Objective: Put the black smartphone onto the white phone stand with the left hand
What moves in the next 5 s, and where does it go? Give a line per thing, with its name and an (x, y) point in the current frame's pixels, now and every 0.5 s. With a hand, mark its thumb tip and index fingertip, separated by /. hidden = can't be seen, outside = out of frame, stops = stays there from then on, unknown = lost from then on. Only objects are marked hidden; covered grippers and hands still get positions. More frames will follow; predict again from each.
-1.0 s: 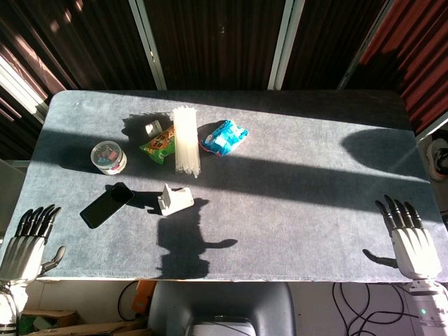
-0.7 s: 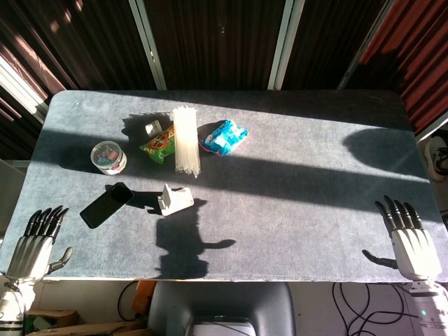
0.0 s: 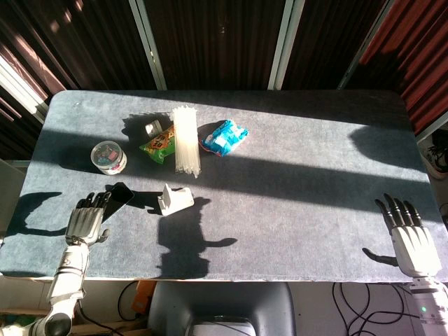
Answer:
black smartphone: (107, 205) (107, 205) (107, 205) (106, 203) (105, 202) (100, 203) (101, 199) (107, 191) (110, 181) (129, 186) (143, 191)
left robot hand: (108, 230)/(110, 192) (124, 222)/(124, 185) (114, 219)/(112, 184) (111, 219)/(108, 186) (110, 217)/(106, 186) (106, 213)/(101, 188) (105, 211)/(101, 185) (109, 208)/(107, 178) (116, 196)/(109, 168) (137, 203)/(128, 174) (153, 207)/(141, 178)

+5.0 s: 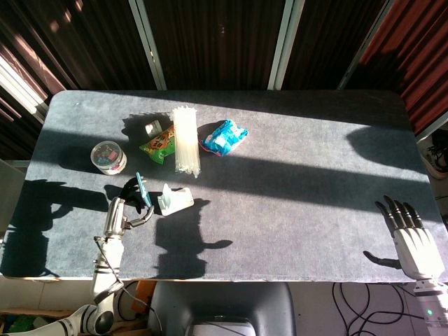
black smartphone: (143, 191) (155, 190) (165, 190) (165, 190) (164, 191) (164, 191) (166, 192) (168, 193) stops
left robot hand: (153, 207)/(141, 178) (162, 207)/(152, 178) (171, 206)/(162, 179) (171, 205)/(163, 177) (169, 205)/(161, 178) (170, 205)/(162, 179) (171, 205)/(166, 180) (173, 206)/(168, 181) (174, 207)/(169, 181) (176, 208)/(161, 175) (171, 209)/(155, 171)

